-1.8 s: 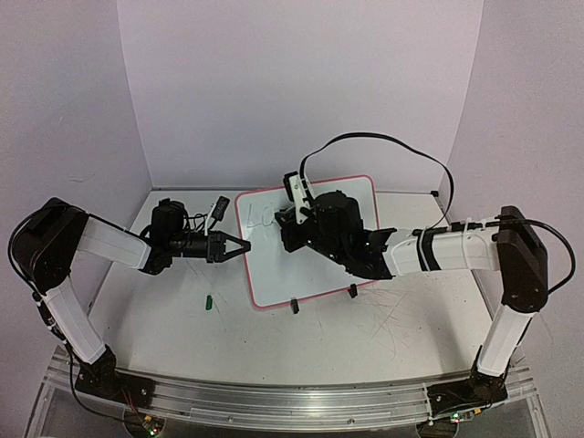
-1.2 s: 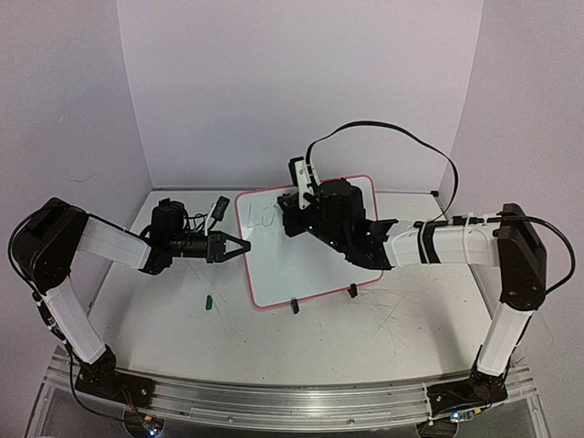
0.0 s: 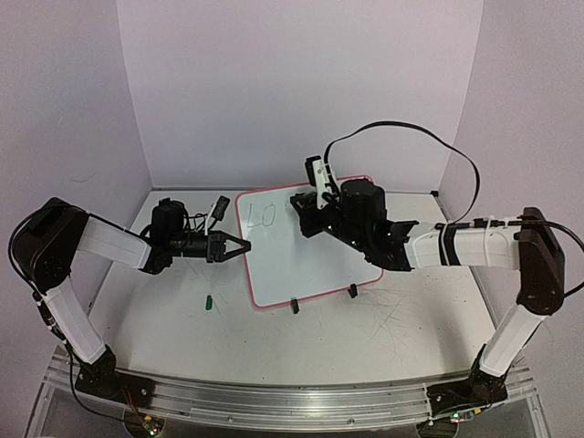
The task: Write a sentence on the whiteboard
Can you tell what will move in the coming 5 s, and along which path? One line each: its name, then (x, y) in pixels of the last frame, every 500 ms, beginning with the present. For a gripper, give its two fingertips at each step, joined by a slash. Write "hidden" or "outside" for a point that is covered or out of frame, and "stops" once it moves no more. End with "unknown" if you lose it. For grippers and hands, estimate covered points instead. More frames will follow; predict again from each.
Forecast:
whiteboard marker: (290, 201) (286, 200) (283, 200) (283, 204) (285, 214) (286, 211) (290, 205) (296, 202) (300, 204) stops
robot's right gripper: (293, 199)/(295, 198) (287, 197)/(290, 197) (286, 198)/(288, 197) (287, 201)/(289, 200) (289, 212)/(291, 211) (289, 214)/(292, 214) (296, 199)/(298, 198) (306, 200)/(308, 199) (301, 206)/(303, 205) (302, 203)/(304, 203) (307, 200)/(309, 200)

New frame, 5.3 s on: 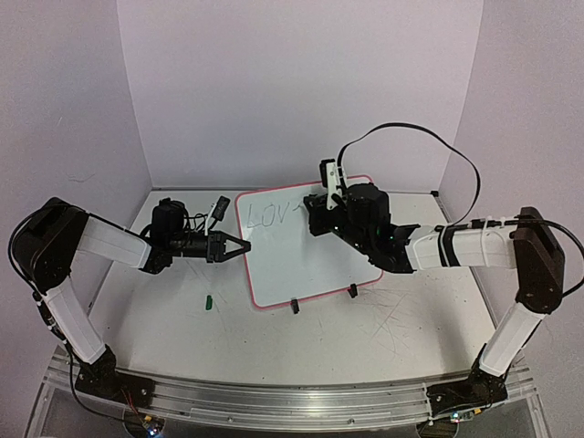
whiteboard marker: (303, 202) (300, 198) (298, 203) (297, 210) (311, 202) (322, 197) (324, 200) (319, 205) (324, 197) (320, 193) (318, 193)
robot's right gripper: (308, 198)/(310, 198) (305, 194)/(308, 193) (299, 201)/(301, 200) (302, 210)/(304, 209) (312, 196)/(315, 196) (325, 195)/(327, 194) (327, 199)/(329, 198) (324, 202)/(326, 201) (328, 194)/(330, 194) (324, 190)/(326, 189) (322, 190)/(324, 189)

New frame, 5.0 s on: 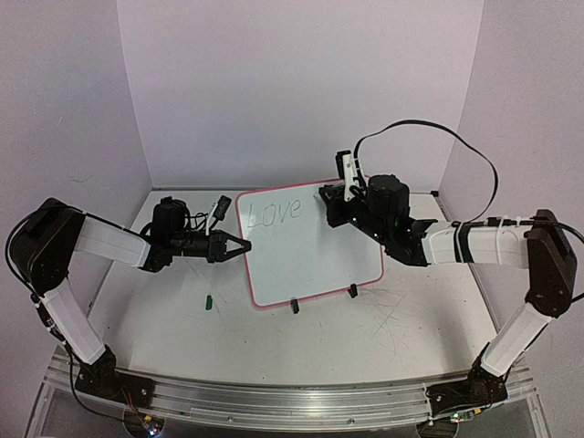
whiteboard marker: (318, 193) (318, 193) (321, 194) (321, 194) (320, 196) (319, 200) (318, 207) (329, 198) (331, 194) (328, 193) (327, 196)
robot's right gripper: (322, 190)/(324, 189) (323, 189)/(325, 188) (324, 192)/(326, 191) (324, 191)/(326, 190) (324, 193)/(326, 193) (324, 197)/(327, 196) (321, 206)/(323, 205) (334, 195)/(336, 195) (335, 192)/(337, 192) (332, 191)/(334, 191) (330, 192)/(332, 192)

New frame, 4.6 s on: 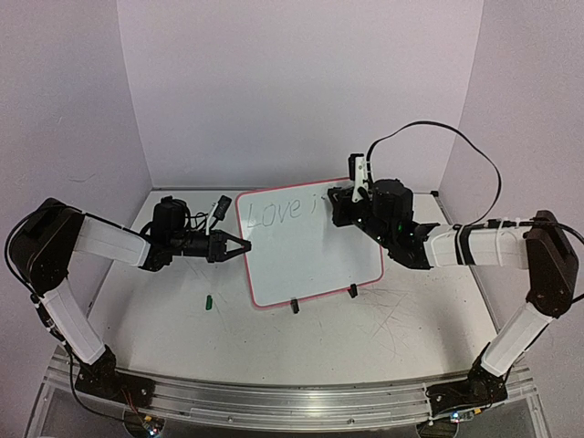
whiteboard marker: (328, 193) (327, 196) (327, 199) (326, 205) (323, 211) (309, 220) (291, 232) (287, 236) (316, 222) (344, 209) (316, 218)
robot's right gripper: (332, 191)/(334, 191) (330, 192)/(332, 192) (331, 197)/(333, 197) (335, 201)/(337, 201) (327, 209)/(329, 209) (338, 210)/(340, 209) (294, 229)/(296, 228) (287, 237)/(289, 235) (308, 224)/(310, 223) (356, 205)/(358, 204) (326, 214)/(328, 213)

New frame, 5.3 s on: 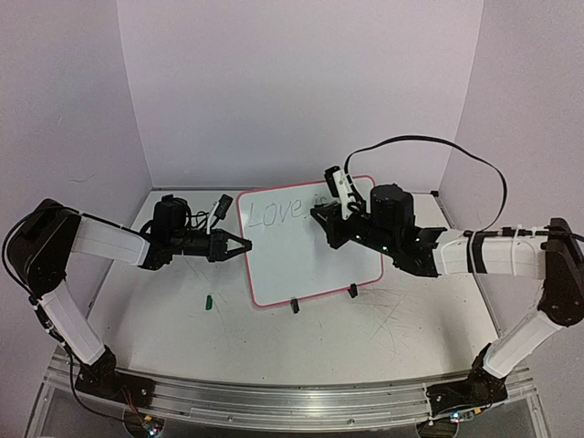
whiteboard marker: (310, 213) (283, 226) (266, 249) (263, 247) (266, 244) (266, 242) (264, 243) (264, 254) (275, 248) (271, 241) (272, 241)
robot's right gripper: (313, 211)/(314, 210) (285, 224)/(287, 223) (269, 245)/(270, 244) (266, 244)/(268, 243) (270, 239)/(272, 238) (270, 238)/(272, 237) (267, 238)/(269, 237) (267, 247)/(269, 246) (279, 247)/(281, 246) (274, 238)/(276, 237) (275, 238)/(277, 237)

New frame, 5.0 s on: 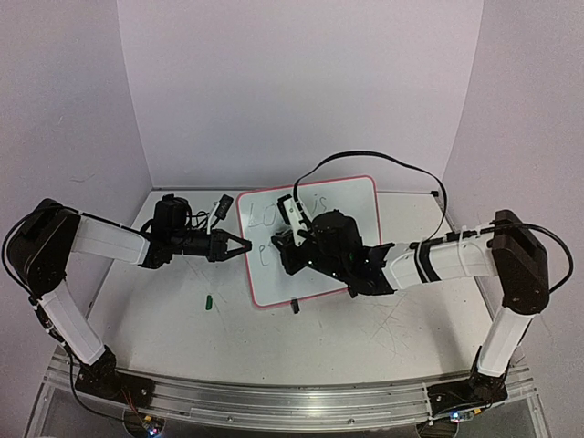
whiteboard marker: (272, 241) (273, 246) (275, 256) (273, 244) (275, 241) (279, 249) (282, 248) (289, 239) (288, 240) (285, 239) (283, 251)
robot's right gripper: (275, 238)/(277, 237) (277, 243)/(279, 242) (278, 254)/(280, 253) (277, 241)/(279, 240) (278, 238)/(281, 237) (283, 246)/(285, 245) (283, 249)/(285, 248) (293, 234)/(295, 233) (292, 237)/(294, 236) (287, 236)/(289, 235) (286, 248)/(288, 247)

